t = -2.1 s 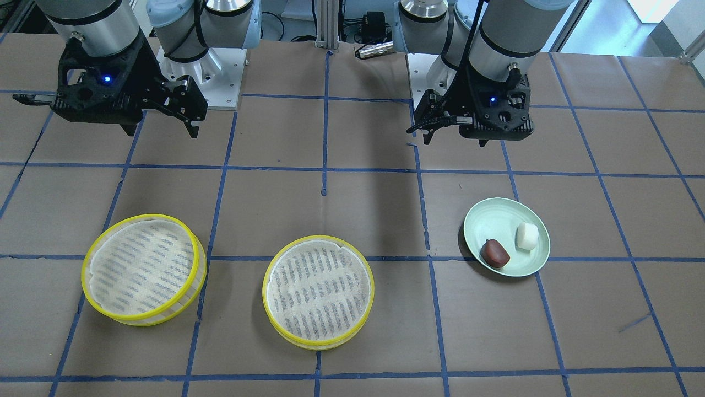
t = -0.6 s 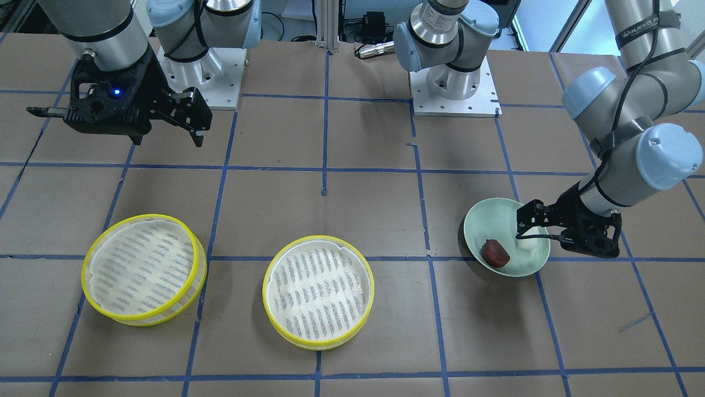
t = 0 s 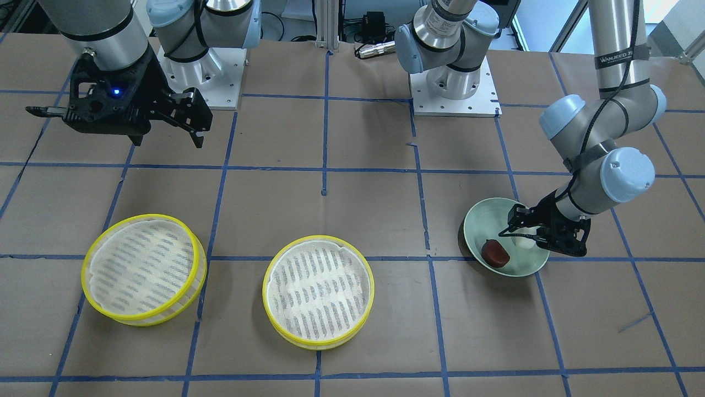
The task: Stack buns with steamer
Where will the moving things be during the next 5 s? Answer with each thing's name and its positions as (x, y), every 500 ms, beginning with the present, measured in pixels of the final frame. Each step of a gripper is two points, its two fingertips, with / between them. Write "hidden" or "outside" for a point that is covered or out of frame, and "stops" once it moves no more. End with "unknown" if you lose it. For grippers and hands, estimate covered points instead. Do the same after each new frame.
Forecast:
white bun: (528, 236) hidden hidden hidden hidden hidden hidden (317, 289) stops
yellow-rimmed steamer tray: (144, 269) (144, 269) (144, 269) (144, 269) (144, 269) (144, 269) (144, 269) (144, 269) (141, 265) (134, 258) (128, 251)
robot's left gripper: (537, 235)/(507, 228) (530, 235)/(527, 235) (506, 249)/(502, 249) (402, 262)/(399, 262) (339, 275)/(336, 275) (324, 281)/(311, 282) (332, 279)/(297, 280) (336, 276)/(298, 275) (384, 273)/(344, 269) (453, 264)/(415, 260) (505, 260)/(470, 258)
robot's right gripper: (199, 144)/(143, 142) (199, 144)/(143, 142) (190, 146)/(134, 144) (110, 171)/(57, 167) (79, 220)/(31, 218) (87, 239)/(44, 240) (96, 244)/(53, 245) (101, 259)/(62, 258) (105, 265)/(77, 262) (100, 264)/(89, 263) (77, 249)/(73, 249)

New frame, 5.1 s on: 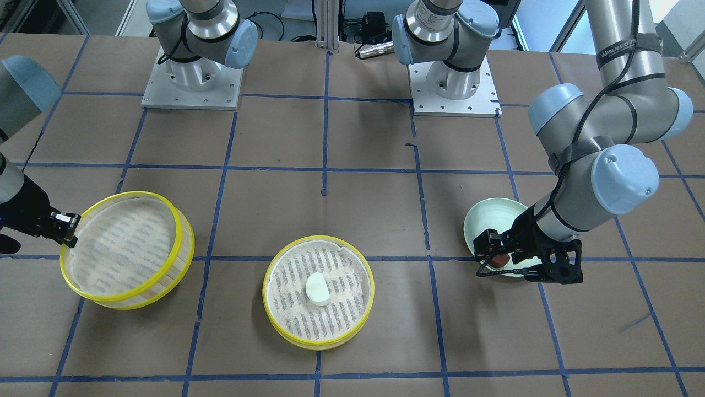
brown bun: (496, 253) (496, 253) (496, 253) (496, 253) (505, 257) (522, 256) (518, 255) (513, 255) stops
yellow-rimmed steamer tray: (127, 249) (181, 246) (235, 243) (289, 239) (295, 239) (298, 261) (305, 269) (315, 278) stops
robot's left gripper: (510, 259)/(476, 257) (519, 255)/(486, 255) (516, 249)/(486, 250) (509, 251)/(485, 251) (503, 253)/(500, 253) (519, 250)/(516, 250) (513, 249)/(510, 249) stops
robot's right gripper: (75, 244)/(71, 244) (120, 235)/(116, 235) (205, 226)/(200, 226) (233, 228)/(229, 227) (237, 228)/(232, 227) (242, 248)/(237, 247) (246, 265)/(241, 264) (259, 263)/(255, 262) stops

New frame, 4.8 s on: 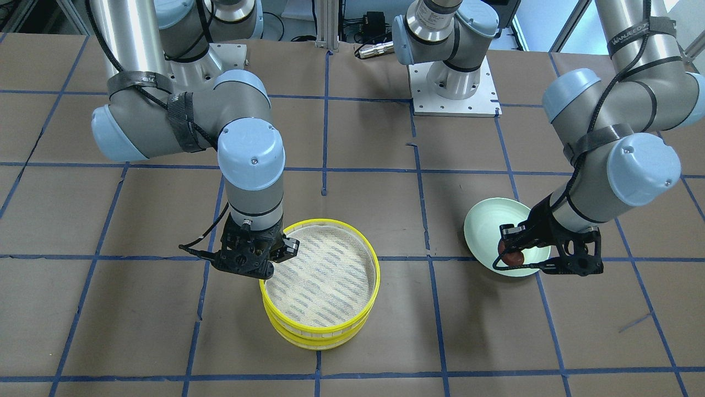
brown bun: (512, 255) (512, 255) (484, 249) (452, 242) (420, 236) (345, 225) (331, 252) (321, 269) stops
robot's left gripper: (511, 249)/(508, 249) (511, 249)/(508, 249) (510, 249)/(508, 249) (507, 249)/(505, 249) (431, 233)/(428, 233) (343, 219)/(340, 220) (314, 257)/(311, 257) (328, 263)/(293, 266) (347, 261)/(300, 265) (388, 248)/(340, 252) (484, 165)/(432, 167)
robot's right gripper: (265, 262)/(261, 262) (263, 263)/(259, 262) (271, 264)/(254, 261) (268, 258)/(235, 252) (215, 208)/(163, 201) (188, 166)/(133, 160) (191, 154)/(137, 150) (192, 153)/(137, 150) (194, 152)/(140, 149) (195, 151)/(140, 147) (199, 144)/(144, 140)

